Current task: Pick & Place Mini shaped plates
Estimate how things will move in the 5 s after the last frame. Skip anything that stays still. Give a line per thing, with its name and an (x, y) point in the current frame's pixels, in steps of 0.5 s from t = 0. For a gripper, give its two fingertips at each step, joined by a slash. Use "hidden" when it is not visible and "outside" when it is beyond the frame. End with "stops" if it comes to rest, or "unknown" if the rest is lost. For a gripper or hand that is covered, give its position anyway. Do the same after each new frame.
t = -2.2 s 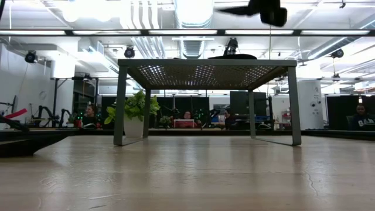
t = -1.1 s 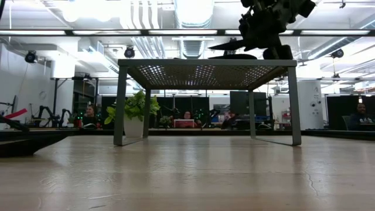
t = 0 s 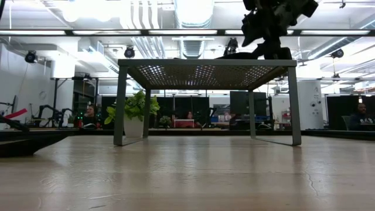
black mini plate: (23, 144) (23, 144) (23, 144) (23, 144) (23, 144) (23, 144) (64, 103) (103, 31) hidden hidden hidden
robot's left gripper: outside outside outside (70, 78)/(61, 76) (54, 118)/(45, 119) (42, 140)/(33, 141) (46, 131)/(46, 130) (145, 16)/(145, 16) outside outside outside
robot's right gripper: (242, 46)/(247, 57) (249, 34)/(252, 43) outside outside outside outside outside outside outside outside outside

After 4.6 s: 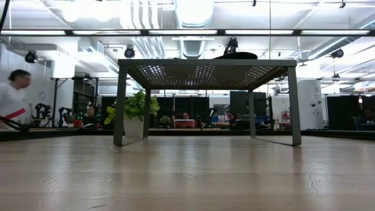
black mini plate: hidden hidden hidden hidden hidden (236, 22) (234, 46) (234, 55) stops
robot's right gripper: outside outside outside outside outside (243, 27)/(244, 29) (244, 46)/(244, 47) (242, 45)/(245, 54) (245, 42)/(249, 54) (248, 41)/(251, 51) (252, 50)/(254, 53)

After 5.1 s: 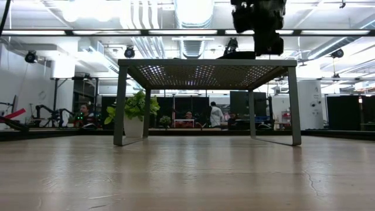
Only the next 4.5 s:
robot's left gripper: outside outside (152, 3)/(152, 3) (99, 26)/(99, 26) (87, 25)/(87, 25) stops
robot's right gripper: (257, 53)/(257, 54) outside outside (297, 13)/(297, 14) (312, 20)/(311, 20) (322, 39)/(322, 39) (321, 48)/(321, 48) stops

